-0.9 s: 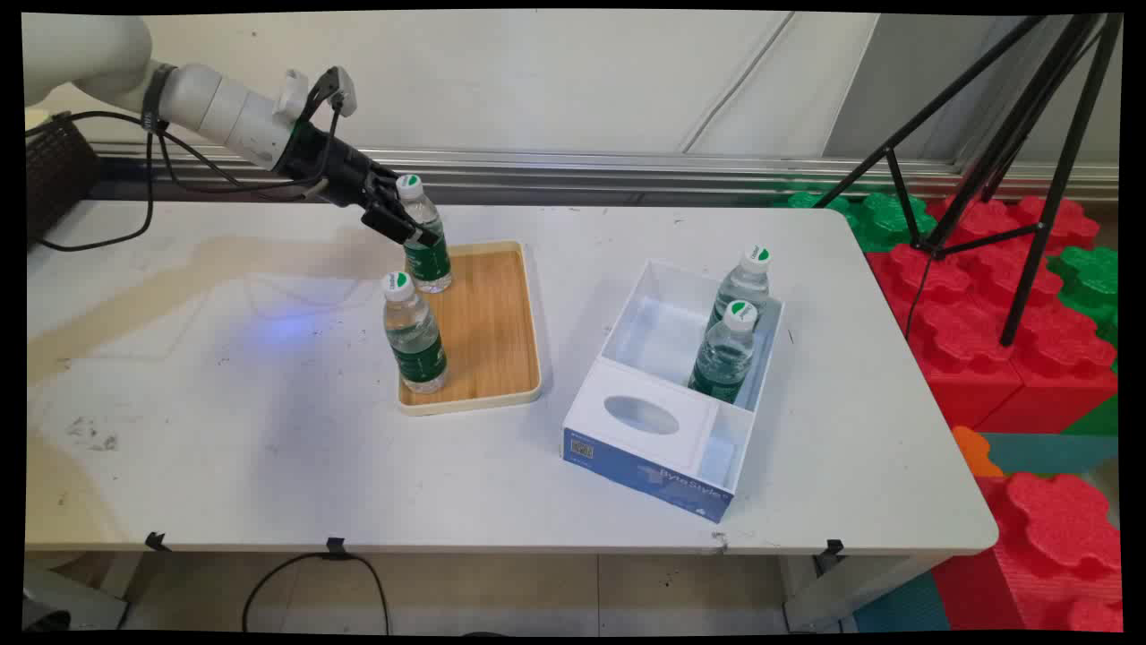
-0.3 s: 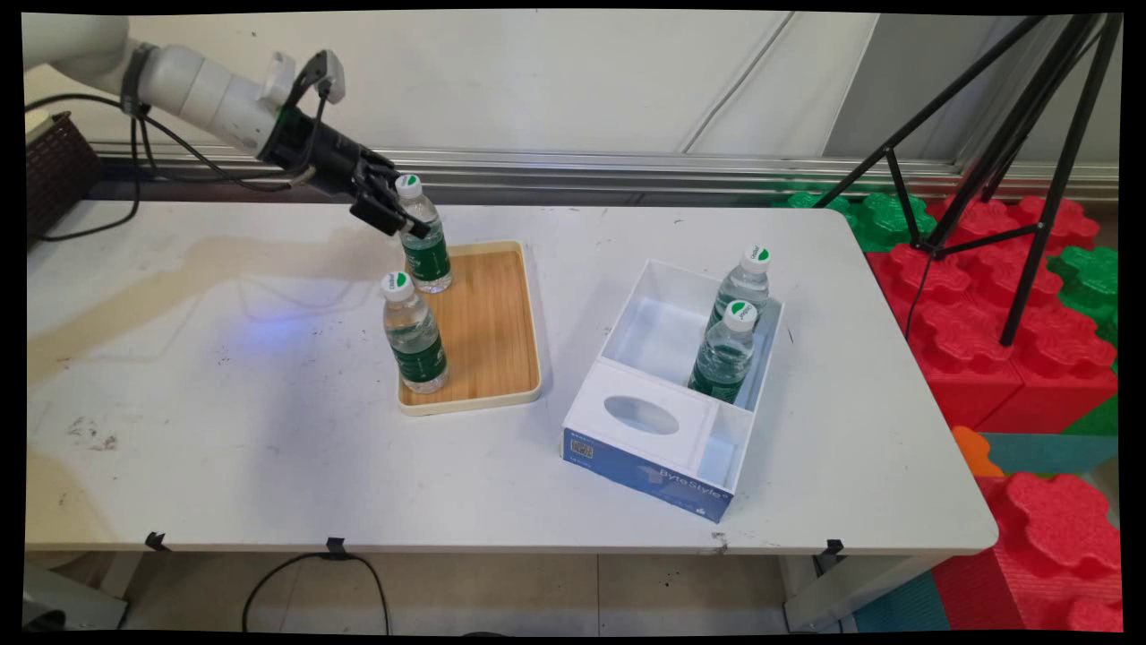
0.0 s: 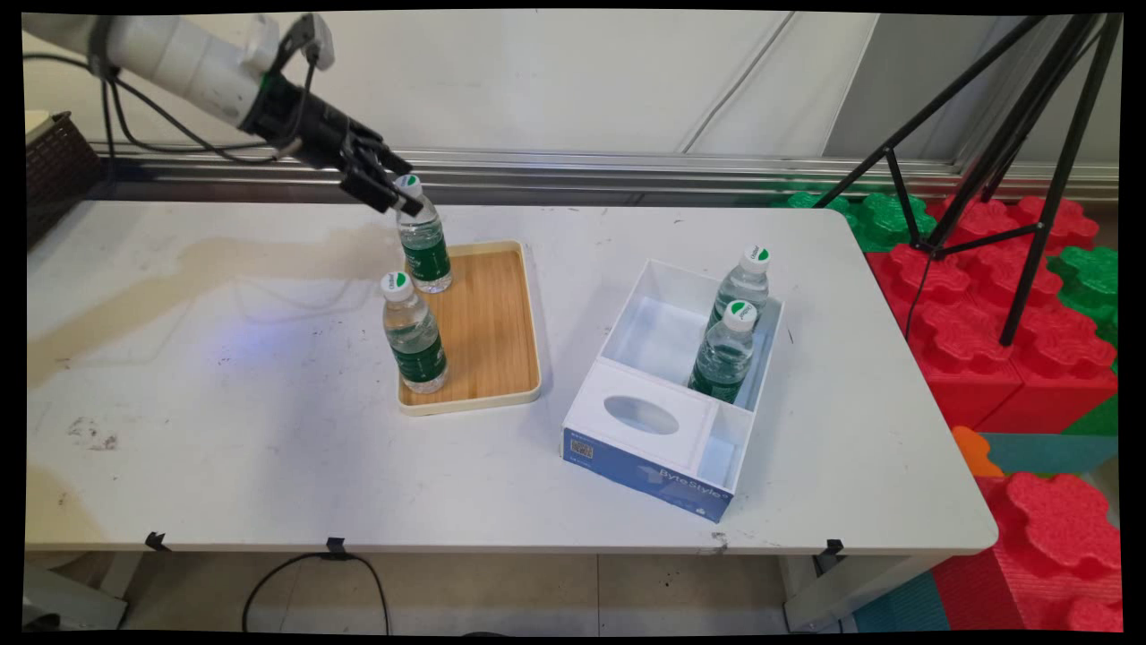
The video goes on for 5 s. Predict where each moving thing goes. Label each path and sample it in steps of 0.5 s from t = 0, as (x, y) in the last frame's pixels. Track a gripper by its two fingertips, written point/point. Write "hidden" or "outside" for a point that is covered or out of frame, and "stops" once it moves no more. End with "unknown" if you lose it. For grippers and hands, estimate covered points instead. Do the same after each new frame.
black robot gripper: (417, 208)/(405, 167) (415, 171)/(403, 128) (442, 161)/(424, 116) (503, 207)/(481, 159) (570, 253)/(547, 202) (635, 301)/(612, 246) (670, 340)/(650, 282) (696, 367)/(680, 309) (716, 383)/(701, 326) (726, 392)/(713, 333) (734, 394)/(721, 335)

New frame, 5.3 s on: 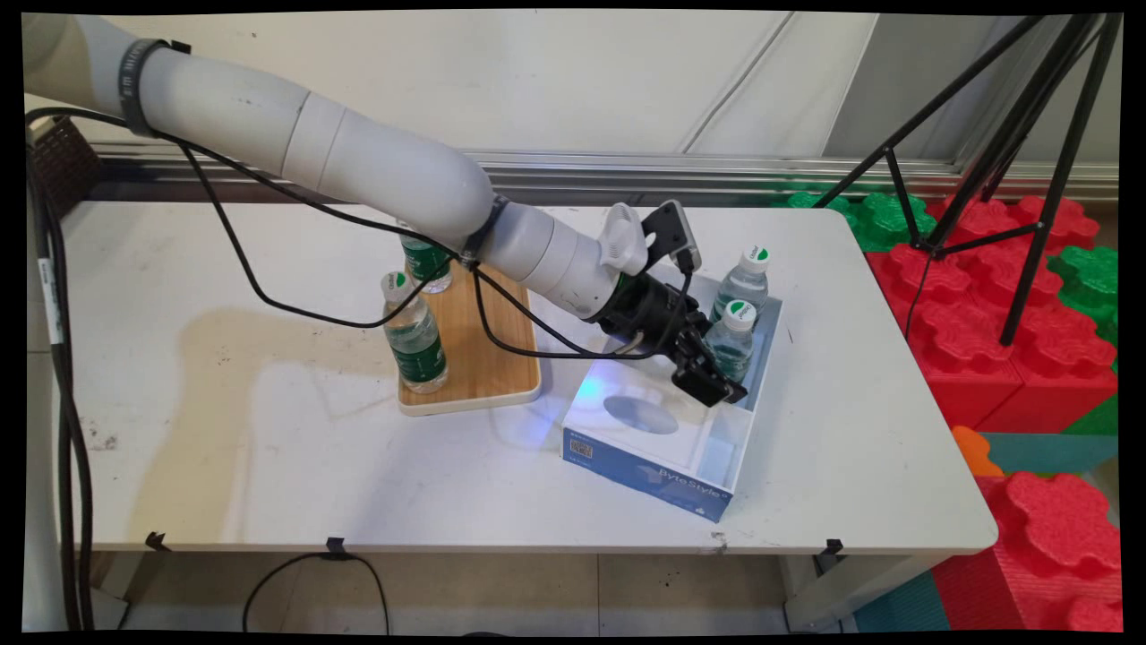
water bottle with green label: (723, 362) (725, 361) (729, 340) (716, 288) (651, 220) (583, 176) (535, 165) (516, 173) (514, 194) (512, 216) (508, 234)
black robot gripper: (738, 394)/(725, 335) (741, 383)/(731, 346) (748, 356)/(737, 326) (735, 307)/(727, 278) (669, 237)/(663, 209) (598, 190)/(594, 163) (548, 178)/(546, 153) (527, 185)/(525, 161) (525, 205)/(524, 181) (521, 226)/(522, 202) (517, 243)/(518, 220)

